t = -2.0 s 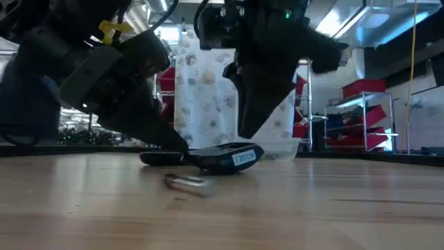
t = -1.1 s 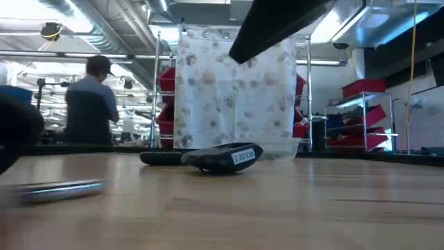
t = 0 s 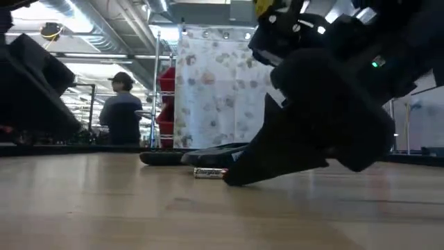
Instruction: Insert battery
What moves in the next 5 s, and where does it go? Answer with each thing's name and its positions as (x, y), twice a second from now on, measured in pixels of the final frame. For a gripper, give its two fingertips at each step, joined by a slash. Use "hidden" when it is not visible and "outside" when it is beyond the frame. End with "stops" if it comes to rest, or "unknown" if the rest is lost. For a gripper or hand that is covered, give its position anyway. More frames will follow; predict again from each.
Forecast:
silver and black battery: (216, 174) (215, 174) (222, 146) (238, 120) (247, 144) hidden hidden (194, 144) (197, 145) stops
black mouse labelled MOUSE 2: (223, 158) (222, 158) (223, 158) (224, 158) (223, 158) (217, 156) (200, 157) (179, 159) (181, 159) stops
left gripper: (76, 134)/(81, 128) (78, 135)/(83, 129) (77, 135)/(81, 128) (78, 137)/(84, 130) (100, 155)/(107, 147) (134, 174)/(140, 166) (138, 151)/(144, 146) (160, 138)/(164, 133) (156, 147)/(161, 142) (155, 149)/(160, 144) (155, 150)/(159, 145)
right gripper: (225, 177)/(230, 185) (211, 175)/(215, 182) (217, 145)/(222, 151) (235, 118)/(239, 122) (239, 144)/(245, 147) (231, 146)/(239, 149) (214, 145)/(221, 148) (194, 142)/(201, 147) (198, 136)/(205, 140) (208, 123)/(215, 126) (208, 137)/(215, 140)

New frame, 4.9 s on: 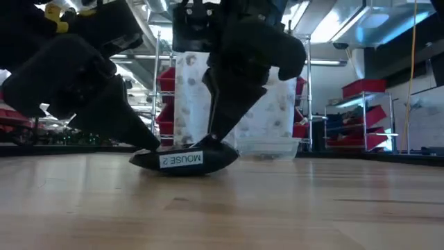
black mouse labelled MOUSE 2: (184, 159) (184, 159) (185, 159) (185, 158) (183, 158) (181, 158) (180, 158) (179, 158) (175, 158) stops
left gripper: (155, 150)/(160, 145) (154, 151)/(159, 147) (155, 152)/(159, 147) (152, 154)/(157, 148) (150, 156)/(155, 150) stops
right gripper: (210, 137)/(216, 140) (202, 138)/(208, 140) (187, 144)/(194, 147) (199, 130)/(206, 132) (214, 114)/(221, 117) (211, 119)/(218, 122) (209, 123)/(216, 126) (209, 125)/(216, 127) (207, 135)/(213, 138) (204, 136)/(210, 141) (201, 137)/(207, 145)

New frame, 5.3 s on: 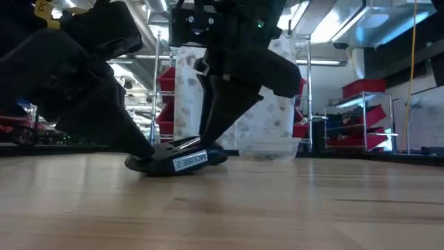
silver and black battery: (191, 143) (193, 159) (200, 172) (220, 175) (211, 175) (215, 174) (218, 175) (216, 174) (213, 175) (212, 176) hidden
black mouse labelled MOUSE 2: (172, 157) (160, 156) (151, 155) (155, 158) stops
left gripper: (148, 158)/(154, 152) (142, 161)/(149, 154) (137, 148)/(144, 142) (126, 98)/(131, 92) (82, 124)/(88, 118) (67, 120)/(74, 114) (74, 114)/(81, 109) (99, 109)/(105, 103) (106, 106)/(112, 100) (106, 105)/(112, 99) (108, 113)/(115, 108)
right gripper: (200, 138)/(205, 147) (203, 121)/(209, 126) (210, 111)/(218, 114) (236, 128)/(257, 136) (254, 137)/(279, 152) (221, 109)/(247, 117) (191, 138)/(202, 153) (186, 157)/(191, 173) (197, 166)/(202, 180) (205, 171)/(212, 181) (211, 165)/(220, 173)

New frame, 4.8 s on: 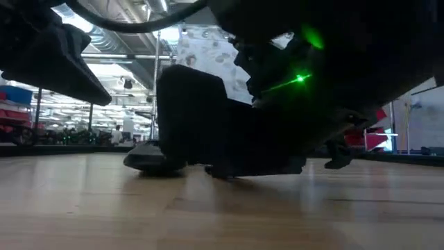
silver and black battery: hidden hidden hidden (241, 144) (247, 150) (244, 134) (209, 106) (171, 112) (165, 124) hidden hidden
black mouse labelled MOUSE 2: (156, 158) (156, 158) (156, 158) (157, 158) (159, 159) (164, 158) (168, 157) stops
flat black cover: hidden hidden hidden (191, 158) (195, 157) (198, 157) stops
left gripper: (105, 106)/(111, 100) (113, 124)/(120, 120) (121, 142)/(130, 140) (127, 157)/(137, 156) (124, 157)/(134, 156) (122, 154)/(131, 152) (114, 150)/(122, 147) (104, 156)/(112, 153) (105, 168)/(113, 163) (109, 170)/(118, 165) (115, 170)/(124, 164)
right gripper: (207, 169)/(216, 176) (217, 158)/(226, 167) (228, 147)/(236, 159) (238, 139)/(245, 153) (246, 146)/(253, 158) (242, 130)/(249, 142) (207, 102)/(213, 111) (169, 108)/(174, 115) (163, 120)/(168, 127) (156, 132)/(161, 137) (148, 142)/(154, 147)

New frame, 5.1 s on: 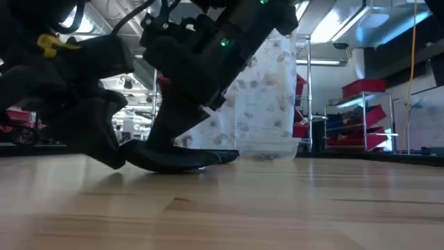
silver and black battery: hidden (158, 144) (158, 144) (155, 144) (155, 144) (153, 144) (148, 144) (145, 143) (142, 143) (139, 142) (138, 140)
black mouse labelled MOUSE 2: (170, 157) (170, 157) (170, 157) (166, 157) (165, 157) (159, 156) (151, 155) (149, 155) (147, 155) (146, 153) (146, 149)
left gripper: (116, 169)/(125, 164) (112, 172)/(121, 166) (112, 172)/(120, 166) (113, 172)/(122, 166) (114, 172)/(123, 166) (104, 169)/(112, 164) (92, 164)/(100, 160) (102, 156)/(109, 152) (112, 149)/(118, 144) stops
right gripper: (146, 144)/(153, 149) (143, 121)/(148, 126) (173, 136)/(178, 140) (164, 137)/(171, 140) (173, 139)/(178, 142) (172, 142)/(178, 146) (165, 145)/(172, 149) (161, 142)/(168, 146) (157, 138)/(164, 143) (152, 134)/(159, 139) (147, 130)/(153, 135)

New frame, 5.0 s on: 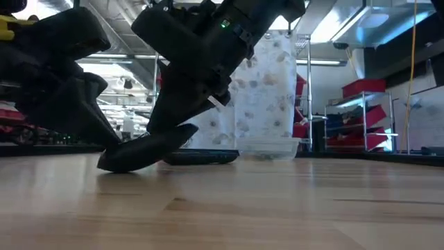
black mouse labelled MOUSE 2: (146, 149) (144, 154) (145, 156) (146, 156) (145, 156) (143, 152) (140, 147) (135, 156) (136, 155) (138, 154) (140, 153)
left gripper: (114, 149)/(121, 144) (117, 146)/(123, 141) (119, 145)/(125, 140) (123, 142)/(129, 138) (123, 143)/(130, 138) (119, 147)/(125, 141) (113, 151)/(120, 145) (109, 141)/(116, 136) (108, 143)/(114, 138) (106, 145)/(113, 140) (105, 147)/(112, 142)
right gripper: (147, 130)/(153, 135) (139, 141)/(146, 146) (140, 142)/(147, 146) (143, 141)/(150, 145) (140, 143)/(147, 147) (140, 135)/(147, 140) (142, 125)/(148, 130) (144, 135)/(151, 140) (141, 137)/(148, 141) (137, 139)/(145, 143) (133, 141)/(142, 144)

